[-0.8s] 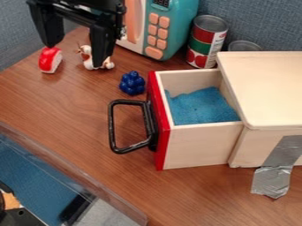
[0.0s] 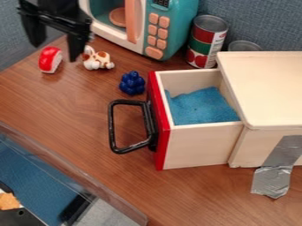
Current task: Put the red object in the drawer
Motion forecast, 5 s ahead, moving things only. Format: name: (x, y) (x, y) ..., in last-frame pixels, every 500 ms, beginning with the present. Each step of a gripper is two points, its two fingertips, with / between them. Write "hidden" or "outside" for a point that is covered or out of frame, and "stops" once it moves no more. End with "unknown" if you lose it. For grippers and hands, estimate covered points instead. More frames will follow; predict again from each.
red and white toy sushi: (50, 60) (50, 60) (50, 60) (50, 60) (47, 59) (40, 58) (40, 30) (93, 22) (158, 49) (183, 77) (184, 88)
black robot gripper: (37, 46)/(73, 61) (26, 45)/(58, 56) (24, 46)/(55, 55) (23, 48)/(53, 55) (26, 56)/(54, 60) (28, 61)/(52, 64) (29, 34)/(54, 38) (79, 24)/(109, 29) (143, 52)/(173, 61) (168, 80)/(196, 89) (168, 90)/(197, 99)

